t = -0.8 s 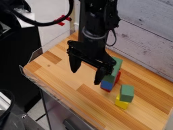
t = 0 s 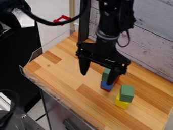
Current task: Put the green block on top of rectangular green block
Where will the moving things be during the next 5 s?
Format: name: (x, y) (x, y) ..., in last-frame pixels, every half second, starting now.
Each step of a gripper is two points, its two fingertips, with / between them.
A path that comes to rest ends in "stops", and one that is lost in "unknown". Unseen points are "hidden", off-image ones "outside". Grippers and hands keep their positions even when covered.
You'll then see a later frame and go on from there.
green cube: (127, 94) (127, 94) (127, 94) (127, 94) (127, 94) (127, 94) (127, 94) (127, 94) (128, 94) (127, 80) (122, 65)
black gripper: (84, 75)/(109, 85) (96, 79)/(123, 87) (104, 83)/(132, 90) (109, 90)/(135, 97) (113, 94)/(139, 101) (117, 98)/(144, 105) (118, 99)/(142, 105) (119, 100)/(138, 104) (119, 100)/(135, 104) (117, 87)/(136, 91) (111, 72)/(131, 76)

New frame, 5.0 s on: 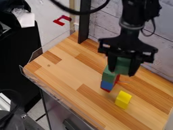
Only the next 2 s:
green cube: (122, 65) (116, 55) (114, 55) (115, 59) (115, 61)
black gripper: (111, 72)/(131, 76) (106, 60)/(123, 65) (103, 60)/(120, 65) (104, 64)/(122, 70) (104, 66)/(123, 73)

